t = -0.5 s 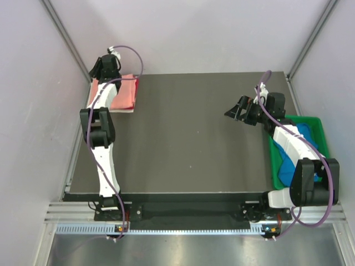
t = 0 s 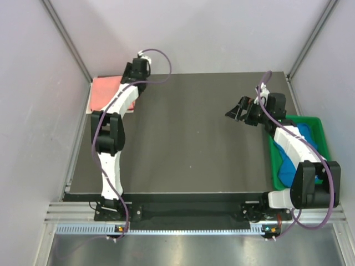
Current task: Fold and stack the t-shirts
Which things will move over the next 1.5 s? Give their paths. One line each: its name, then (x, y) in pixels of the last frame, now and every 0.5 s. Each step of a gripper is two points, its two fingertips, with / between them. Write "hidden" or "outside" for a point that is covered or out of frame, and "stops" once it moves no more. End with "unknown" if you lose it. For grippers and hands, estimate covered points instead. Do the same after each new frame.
robot's left gripper: (124, 80)/(134, 84) (146, 100)/(164, 104) (141, 126)/(157, 130) (139, 124)/(156, 129)
robot's right gripper: (226, 114)/(239, 118) (235, 111)/(251, 113) (239, 123)/(256, 125) (241, 124)/(257, 124)

